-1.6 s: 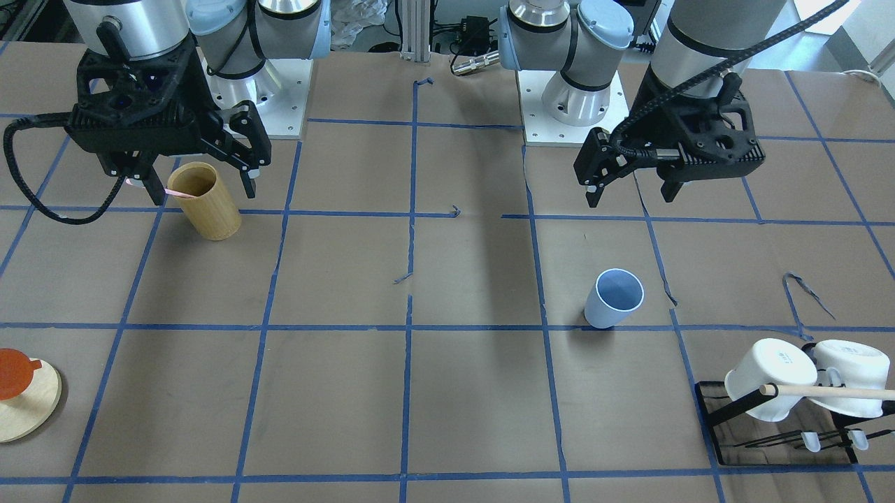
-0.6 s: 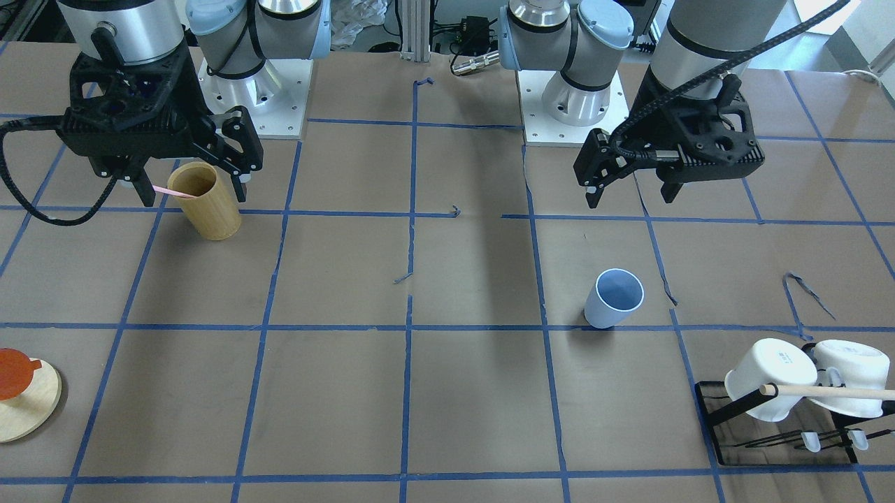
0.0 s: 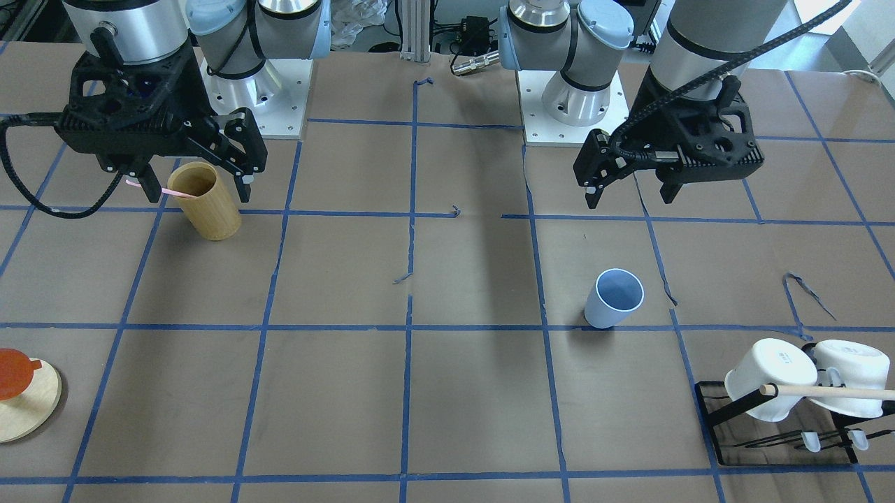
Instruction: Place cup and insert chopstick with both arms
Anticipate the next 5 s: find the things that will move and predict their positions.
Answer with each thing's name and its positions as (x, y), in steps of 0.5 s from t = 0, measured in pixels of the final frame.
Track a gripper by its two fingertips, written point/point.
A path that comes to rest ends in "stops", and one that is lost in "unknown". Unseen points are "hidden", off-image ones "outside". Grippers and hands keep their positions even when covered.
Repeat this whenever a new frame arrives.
robot's right gripper: (243, 197)/(162, 197) (246, 185)/(166, 182) (221, 168)/(146, 161) (245, 157)/(175, 153) (176, 155)/(109, 138) (151, 164)/(96, 142) (158, 176)/(111, 154) (156, 188)/(114, 167) (155, 192)/(121, 174) (150, 190)/(130, 179) (148, 189)/(135, 182)

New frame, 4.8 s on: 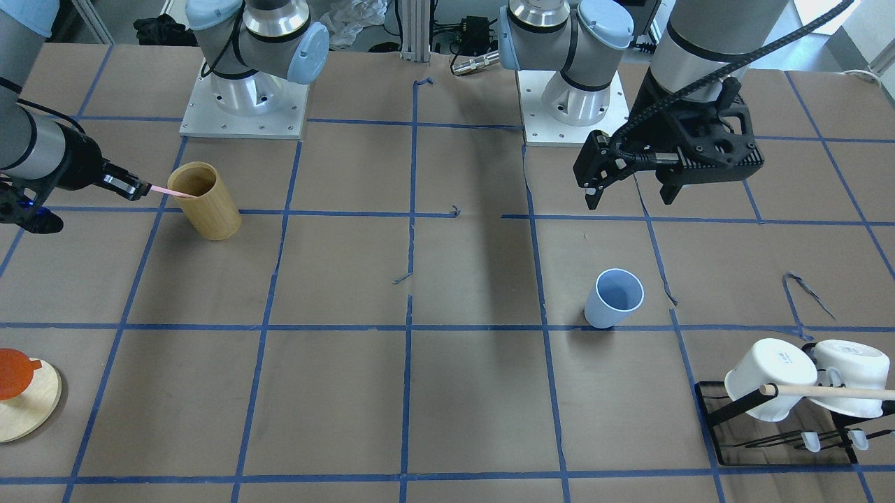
pink chopstick: (168, 191) (164, 189) (161, 187) (158, 184) (160, 183) (162, 181) (151, 174) (135, 165) (130, 161) (142, 164) (153, 168)
robot's left gripper: (661, 199)/(593, 204) (661, 199)/(593, 204) (661, 199)/(593, 204) (662, 199)/(593, 204) (662, 199)/(593, 204) (662, 199)/(593, 204) (663, 200)/(595, 205) (664, 236)/(603, 243) (677, 270)/(623, 273) (674, 284)/(624, 283) (659, 296)/(621, 295)
robot's right gripper: (148, 189)/(134, 181) (146, 187)/(136, 182) (140, 184)/(135, 181) (137, 181)/(132, 178) (139, 179)/(135, 176) (141, 177)/(136, 174) (124, 161)/(119, 158) (92, 143)/(87, 140) (79, 138)/(74, 135) (100, 142)/(95, 139) (105, 143)/(100, 141)

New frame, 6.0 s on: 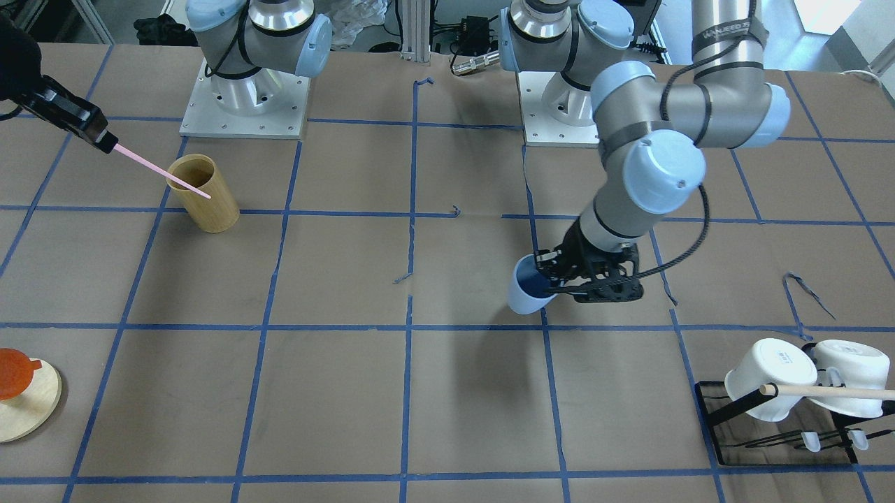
light blue cup: (531, 285) (440, 298) (399, 306) (402, 308) stops
pink chopstick: (159, 170) (159, 170) (180, 184) (220, 209) (259, 235) (301, 249) (345, 256) (389, 264) (376, 296) stops
robot's left gripper: (555, 282)/(552, 282) (449, 285)/(446, 286) (417, 298)/(414, 299) (426, 301)/(422, 302) (447, 298)/(417, 304) (537, 260)/(498, 264) (619, 200)/(572, 202) (640, 190)/(585, 192) (639, 190)/(579, 192) stops
robot's right gripper: (112, 146)/(106, 143) (112, 147)/(106, 145) (112, 148)/(107, 146) (136, 161)/(131, 159) (219, 204)/(214, 201) (274, 221)/(269, 218) (341, 234)/(336, 231) (367, 232)/(362, 228) (377, 241)/(352, 225) (358, 244)/(305, 215) (297, 213)/(231, 193)

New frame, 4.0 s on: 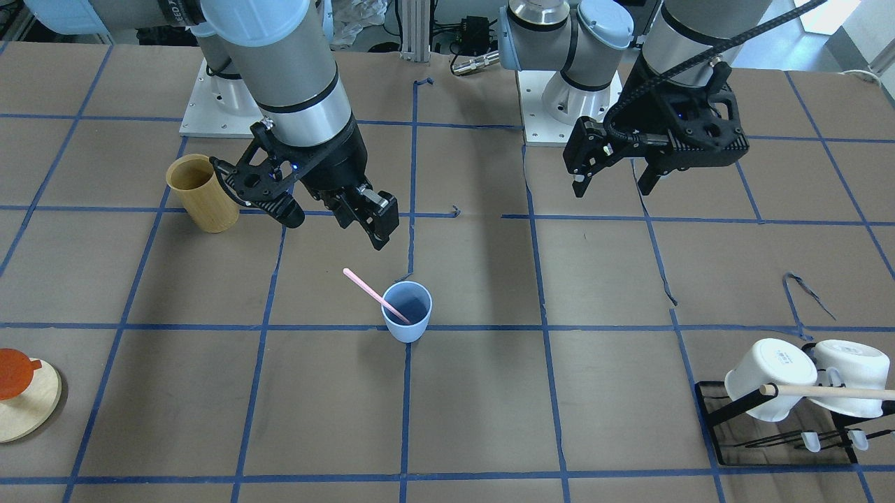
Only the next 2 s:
robot's right gripper: (375, 240)/(354, 226) (361, 245)/(312, 216) (303, 216)/(238, 195) (237, 181)/(162, 177) (214, 151)/(137, 154)

